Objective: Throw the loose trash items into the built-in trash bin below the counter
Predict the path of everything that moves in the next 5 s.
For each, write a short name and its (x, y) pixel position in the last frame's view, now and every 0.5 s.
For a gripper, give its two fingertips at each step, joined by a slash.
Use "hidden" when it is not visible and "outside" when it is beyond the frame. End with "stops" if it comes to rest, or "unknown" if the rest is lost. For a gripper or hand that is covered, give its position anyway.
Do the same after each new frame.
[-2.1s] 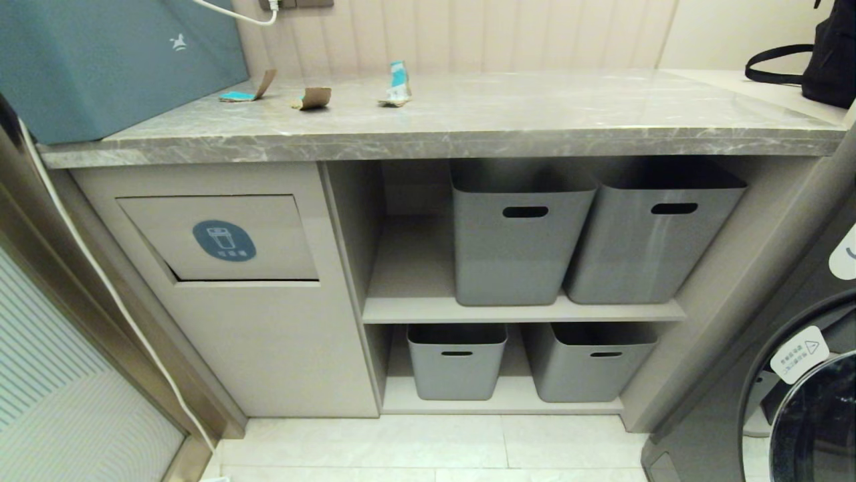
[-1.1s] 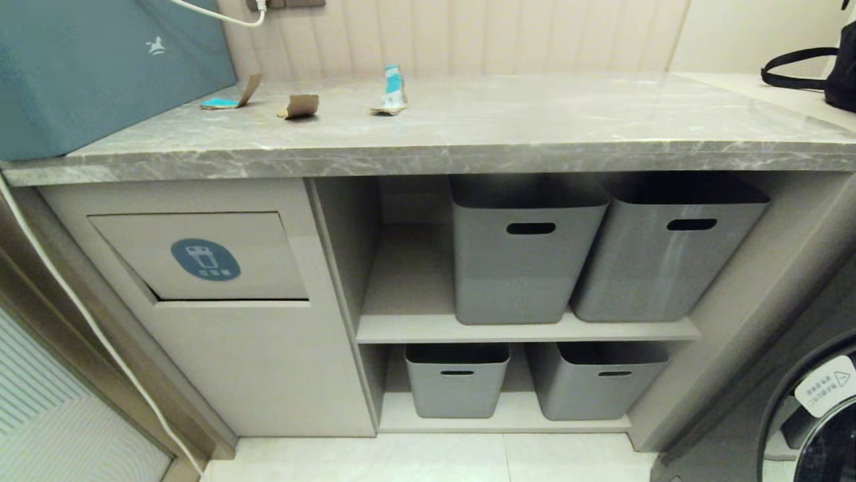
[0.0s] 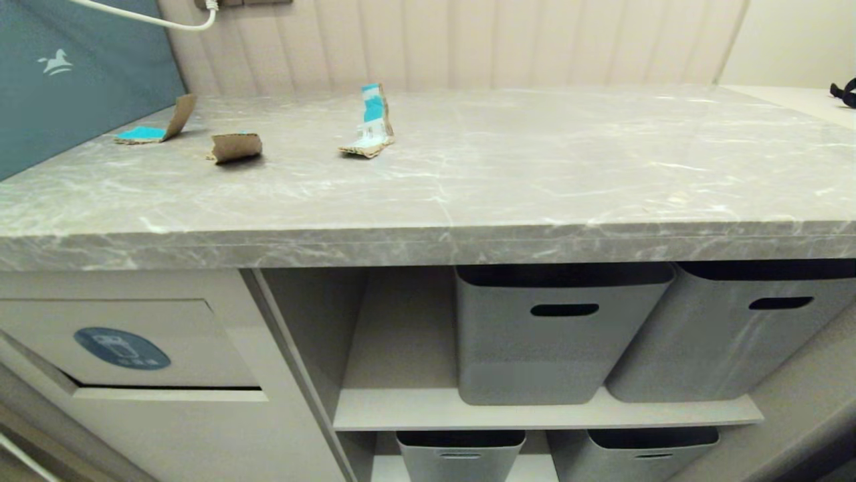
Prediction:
bent teal cardboard scrap: (159, 126) (175, 159) (197, 205) (218, 245) (235, 280) (240, 289) (245, 298) stops
small teal cardboard scrap: (235, 149) (251, 187) (270, 234) (289, 277) (304, 313) (307, 323) (311, 332) stops
trash bin flap with blue sticker: (119, 344) (138, 366) (165, 395) (190, 419) (211, 440) (217, 446) (222, 451) stops
robot's left gripper: outside outside outside outside outside outside outside (77, 345)/(79, 345) (174, 311)/(176, 311) (205, 305)/(241, 305) (228, 285)/(278, 286)

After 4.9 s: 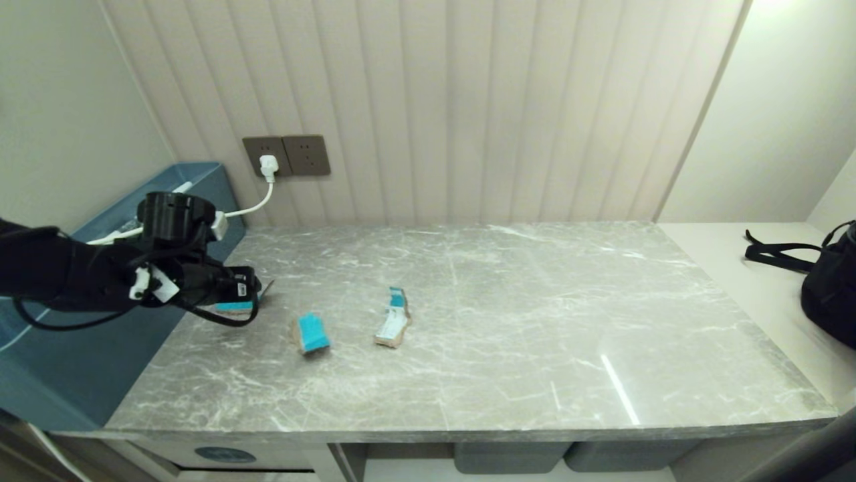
bent teal cardboard scrap: (246, 300) (246, 300) (246, 300) (238, 305) (206, 317) hidden hidden hidden hidden hidden hidden
small teal cardboard scrap: (312, 335) (312, 335) (312, 335) (312, 335) (312, 335) (312, 335) (312, 335) (312, 335) (312, 335) (310, 331) (303, 313)
robot's left gripper: (220, 289)/(268, 290) (247, 280)/(298, 281) (254, 286)/(295, 287) (272, 292)/(273, 292) (248, 287)/(250, 287) (156, 303)/(158, 303) (26, 413)/(29, 413) outside outside outside outside

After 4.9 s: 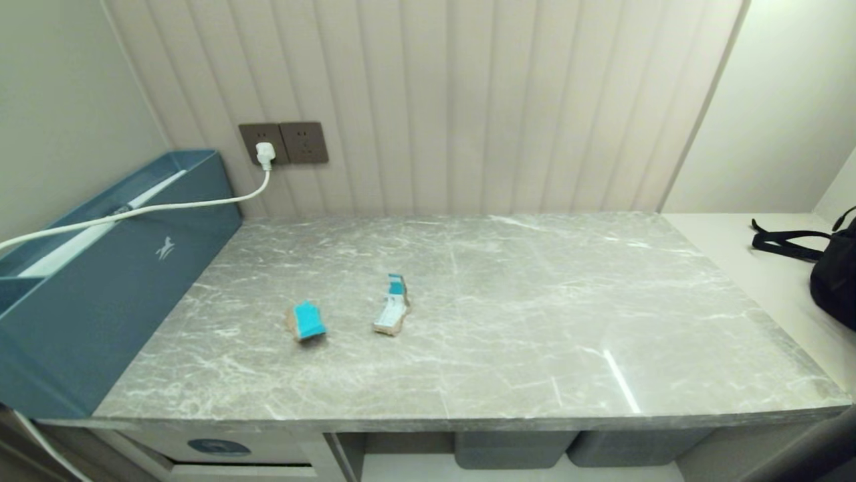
small teal cardboard scrap: (306, 321) (293, 289) (280, 255) (261, 207) (240, 157) (223, 116) stops
trash bin flap with blue sticker: (217, 446) (197, 426) (177, 406) (149, 378) (126, 350) (107, 328) (107, 327) (108, 322) (108, 317) (110, 312) (112, 306)
robot's left gripper: outside outside outside outside outside outside outside (129, 371)/(131, 371) (176, 331)/(178, 330) (184, 330)/(186, 329) (179, 305)/(181, 305)

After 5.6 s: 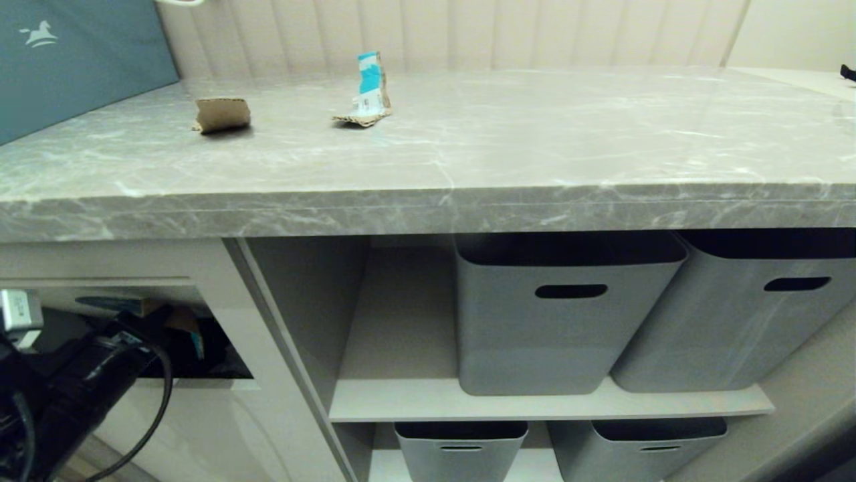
small teal cardboard scrap: (223, 116) (223, 116) (223, 116) (223, 116) (223, 116) (223, 116) (223, 116) (223, 116) (226, 123) (246, 174) (271, 230)
trash bin flap with blue sticker: (114, 300) (114, 293) (115, 286) (112, 303) (108, 323) (106, 329) (107, 328) (107, 328) (110, 332) (133, 358) (164, 392)
robot's left gripper: (180, 314)/(181, 312) (178, 298)/(179, 297) (166, 307)/(191, 284) (145, 345)/(185, 309) (123, 343)/(129, 338) (98, 398)/(100, 398) outside outside stops

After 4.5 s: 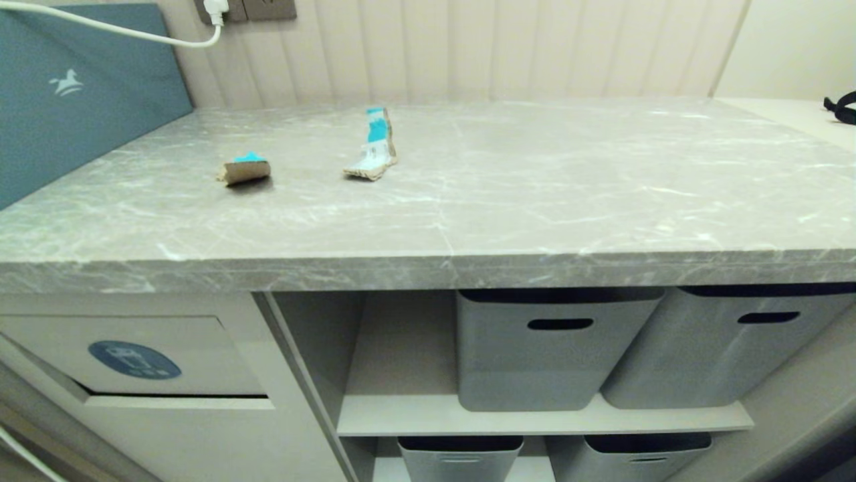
small teal cardboard scrap: (245, 170) (270, 227) (287, 270) (302, 307) (309, 327) stops
trash bin flap with blue sticker: (131, 356) (162, 390) (186, 415) (208, 436) (219, 449) stops
robot's left gripper: outside outside outside outside outside outside (104, 386)/(170, 405) (226, 340)/(285, 367) (284, 291)/(332, 329) (297, 312)/(343, 356) (287, 316)/(333, 356)

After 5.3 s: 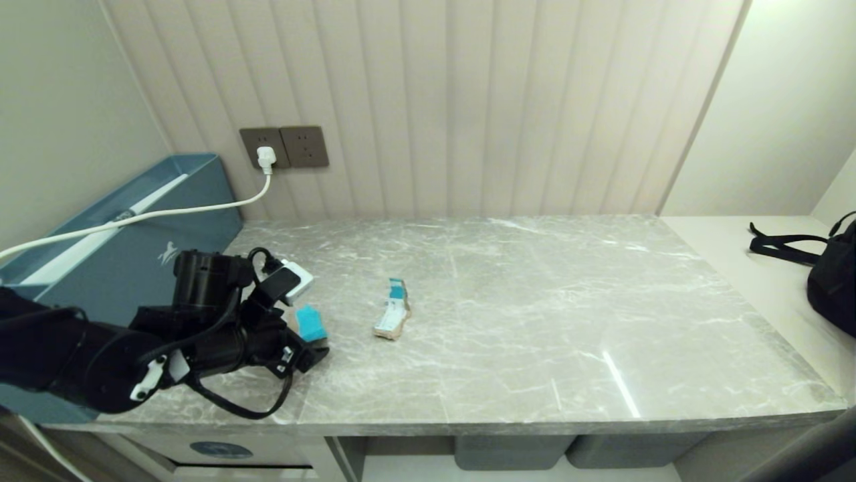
small teal cardboard scrap: (309, 327) (307, 325) (297, 323) (290, 323) hidden hidden (278, 329) (176, 327) (37, 324) (0, 377) (2, 414)
robot's left gripper: (290, 317)/(335, 357) (300, 312)/(339, 346) (318, 334)/(320, 336) (317, 328)/(318, 329) (311, 311)/(312, 312) (305, 326)/(306, 327) (302, 313)/(304, 314) (243, 269)/(245, 270) (55, 281)/(58, 282) outside outside

